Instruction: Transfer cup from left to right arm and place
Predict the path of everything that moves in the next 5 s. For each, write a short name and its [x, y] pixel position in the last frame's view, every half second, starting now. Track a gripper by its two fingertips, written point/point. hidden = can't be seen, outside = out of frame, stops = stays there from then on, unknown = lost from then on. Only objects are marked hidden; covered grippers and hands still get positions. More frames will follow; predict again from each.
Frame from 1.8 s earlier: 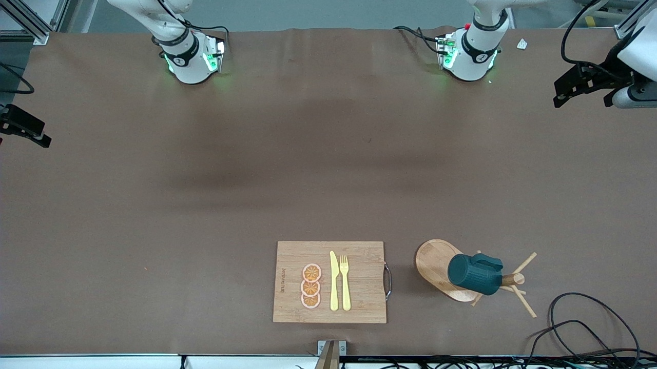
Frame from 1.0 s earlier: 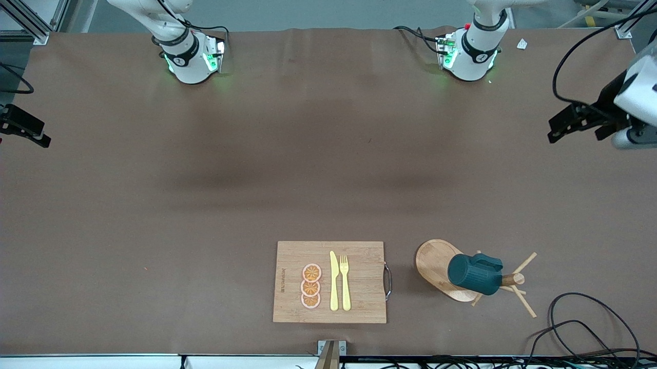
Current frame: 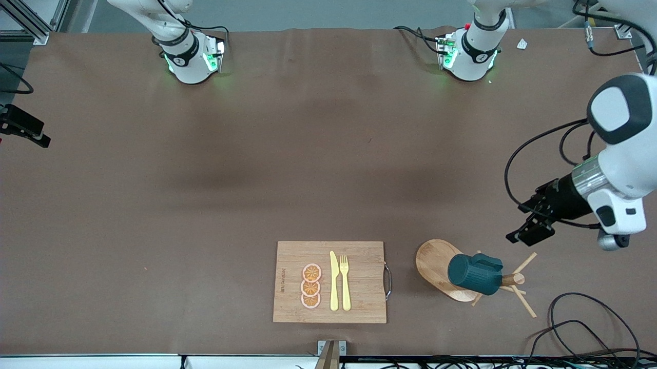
dark teal cup: [475, 273] [475, 273] [475, 273] [475, 273] [472, 272] [464, 271] [447, 267] [397, 244] [348, 219] [326, 204] [323, 192]
robot's left gripper: [511, 239]/[521, 211] [496, 269]/[493, 235] [490, 280]/[484, 246] [481, 286]/[475, 253] [480, 289]/[472, 256] [476, 288]/[470, 260] [452, 283]/[448, 255] [386, 254]/[393, 230] [332, 223]/[352, 208] [309, 201]/[331, 192] [306, 183]/[328, 175]

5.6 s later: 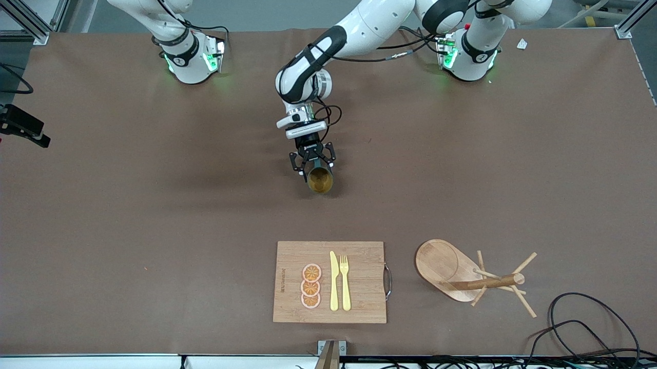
robot's left gripper: [308, 181]/[330, 175] [298, 164]/[323, 157] [288, 140]/[313, 131] [321, 153]/[348, 135] [412, 189]/[443, 167] [497, 165]/[536, 151] [553, 133]/[601, 129] [552, 105]/[599, 105] [544, 105]/[589, 106] [547, 109]/[592, 109] [557, 110]/[603, 109]
robot's right gripper: [0, 144]/[47, 144] [0, 144]/[47, 144] [0, 144]/[47, 144] [1, 144]/[48, 143] [20, 141]/[62, 140] [59, 147]/[97, 148] [117, 138]/[153, 141] [185, 140]/[219, 144] [240, 150]/[271, 154] [263, 153]/[293, 159] [290, 152]/[313, 169]

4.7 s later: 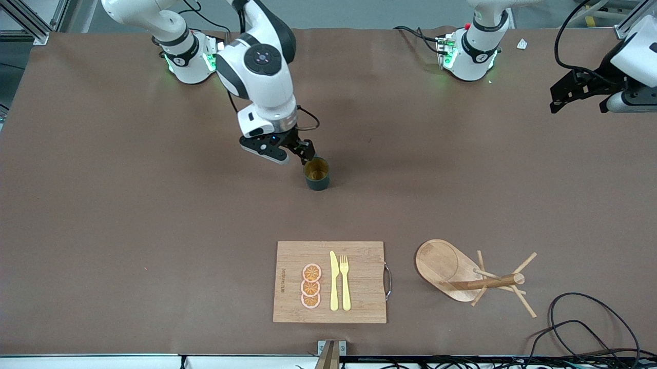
robot's right gripper: [276, 151]/[303, 162] [297, 155]/[316, 175] [306, 161]/[316, 186] [311, 163]/[319, 189] [315, 169]/[322, 194] [314, 170]/[321, 195] [315, 170]/[321, 194] [316, 173]/[321, 193] [317, 178]/[319, 189] [320, 180]/[321, 184] [323, 182]/[323, 183]

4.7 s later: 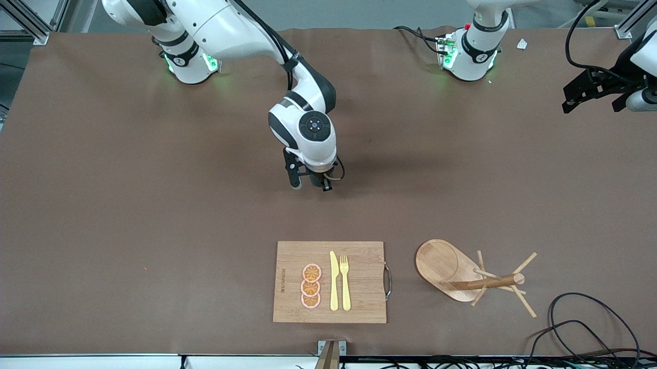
dark teal cup: [319, 172] [317, 172] [314, 171] [290, 171] [245, 170] [204, 168] [165, 167] [151, 167] [138, 170] [142, 170] [147, 170]
robot's left gripper: [566, 110]/[612, 108] [566, 110]/[612, 108] [566, 110]/[612, 108] [564, 109]/[610, 108] [560, 109]/[606, 108] [554, 109]/[599, 108] [548, 109]/[594, 107] stops
robot's right gripper: [323, 179]/[323, 181] [321, 186]/[322, 187] [319, 179]/[319, 180] [297, 177]/[298, 178] [253, 171]/[254, 171] [227, 164]/[228, 164] [172, 166]/[173, 166] [164, 163]/[165, 163] [144, 166]/[146, 166] [151, 167]/[153, 167] [154, 166]/[155, 166]

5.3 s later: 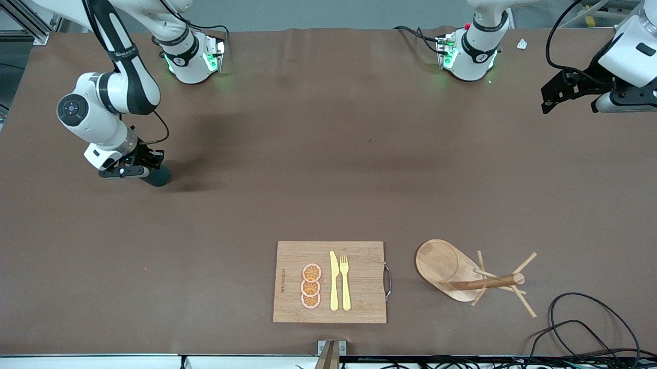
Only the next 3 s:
robot's right gripper: [154, 166]/[156, 166] [155, 166]/[165, 166] [144, 165]/[171, 165] [132, 167]/[160, 166] [92, 168]/[125, 169] [51, 159]/[90, 160] [27, 147]/[69, 148]

